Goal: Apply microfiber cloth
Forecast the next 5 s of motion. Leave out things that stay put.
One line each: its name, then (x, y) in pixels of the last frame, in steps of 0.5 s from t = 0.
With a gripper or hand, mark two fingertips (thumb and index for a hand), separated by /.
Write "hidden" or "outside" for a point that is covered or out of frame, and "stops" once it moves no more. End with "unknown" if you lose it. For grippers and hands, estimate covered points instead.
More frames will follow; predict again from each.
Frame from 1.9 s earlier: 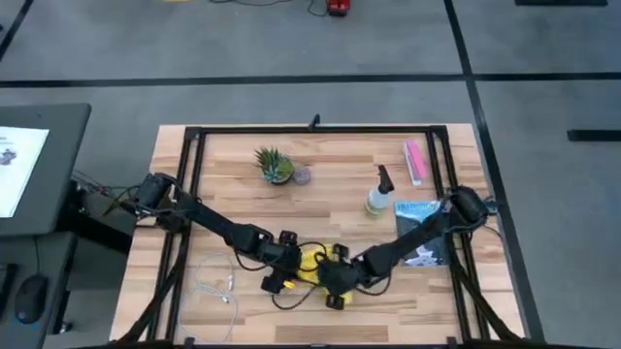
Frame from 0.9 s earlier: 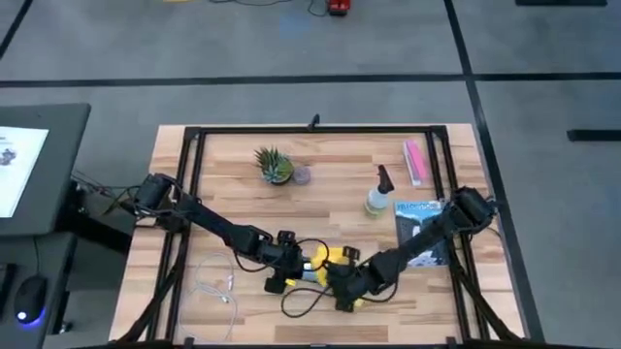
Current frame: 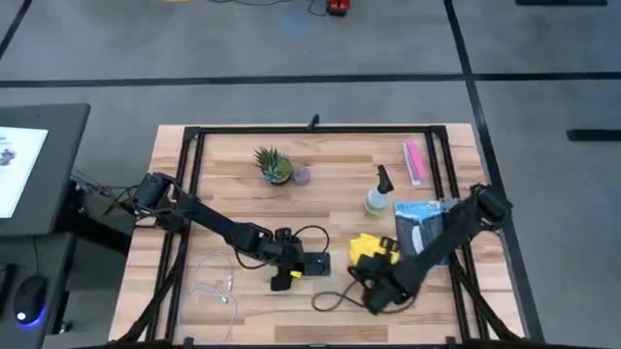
yellow microfiber cloth: (372, 257) (356, 268) (348, 277) (344, 281) (345, 284) (347, 287) (347, 289) (343, 287) stops
black smartphone: (307, 264) (298, 303) (288, 317) (286, 318) (291, 315) (297, 311) (300, 309) (303, 304) (306, 298) (308, 292) (310, 288)
left gripper: (306, 252)/(304, 276) (300, 260)/(297, 284) (280, 272)/(266, 301) (287, 298)/(267, 334) (291, 298)/(277, 333) (292, 291)/(286, 323) (291, 288)/(290, 318) (293, 282)/(297, 312) (294, 275)/(301, 304) (291, 269)/(302, 297) (289, 265)/(301, 290)
right gripper: (357, 264)/(355, 268) (351, 277)/(349, 281) (350, 276)/(347, 290) (339, 286)/(337, 309) (319, 289)/(319, 310) (298, 290)/(298, 307) (288, 293)/(290, 308) (292, 287)/(297, 302) (296, 283)/(301, 297) (300, 281)/(301, 295) (310, 276)/(309, 292)

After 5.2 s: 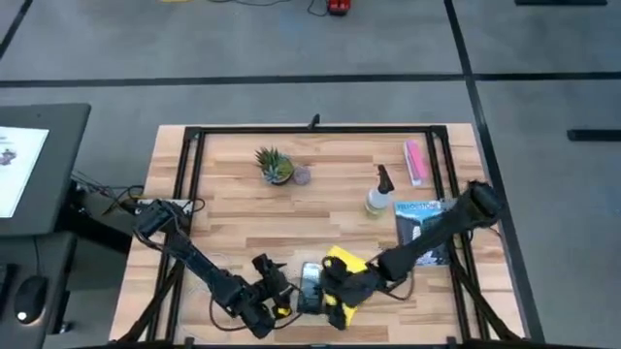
yellow microfiber cloth: (344, 284) (345, 279) (338, 276) (310, 283) (311, 294) (317, 294) (318, 280) (317, 270) (319, 264) (322, 259) (324, 253)
black smartphone: (310, 288) (310, 288) (310, 288) (311, 288) (312, 289) (313, 288) (314, 264) stops
right gripper: (319, 272)/(315, 290) (337, 288)/(335, 302) (334, 291)/(333, 295) (311, 291)/(310, 296) (313, 295)/(313, 300) (319, 299)/(319, 303) (315, 290)/(314, 295) (312, 277)/(311, 282) (313, 270)/(312, 275) (314, 265)/(313, 270) (316, 260)/(315, 265)

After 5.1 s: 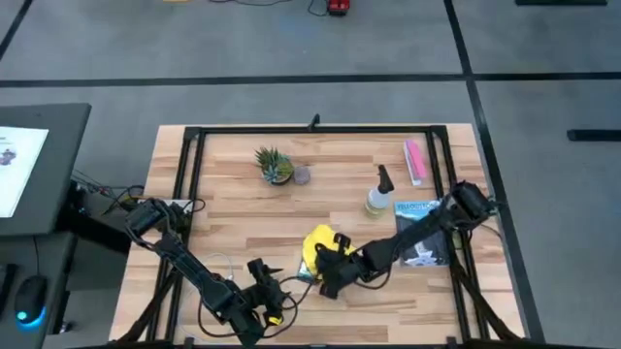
yellow microfiber cloth: (325, 252) (345, 260) (366, 267) (380, 284) (385, 293) stops
left gripper: (283, 269)/(291, 292) (278, 271)/(287, 293) (273, 273)/(283, 295) (269, 273)/(280, 295) (264, 250)/(270, 271) (260, 217)/(260, 235) (262, 200)/(262, 216) (257, 196)/(256, 213) (251, 195)/(250, 214) stops
right gripper: (316, 259)/(315, 264) (340, 265)/(339, 271) (364, 272)/(362, 277) (380, 279)/(380, 294) (394, 256)/(397, 272) (406, 218)/(411, 228) (397, 210)/(401, 217) (390, 204)/(393, 210) stops

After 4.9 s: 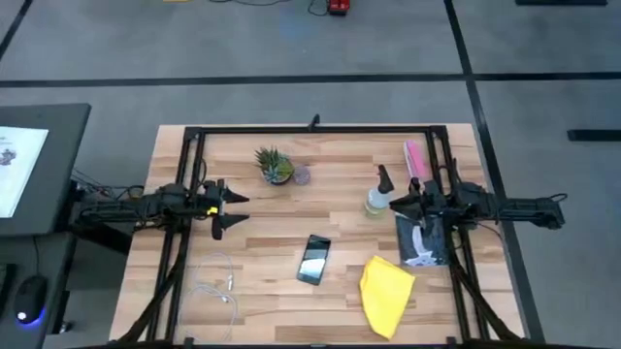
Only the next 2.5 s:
human hand: outside outside outside outside (0, 321)/(8, 304) (0, 304)/(18, 288)

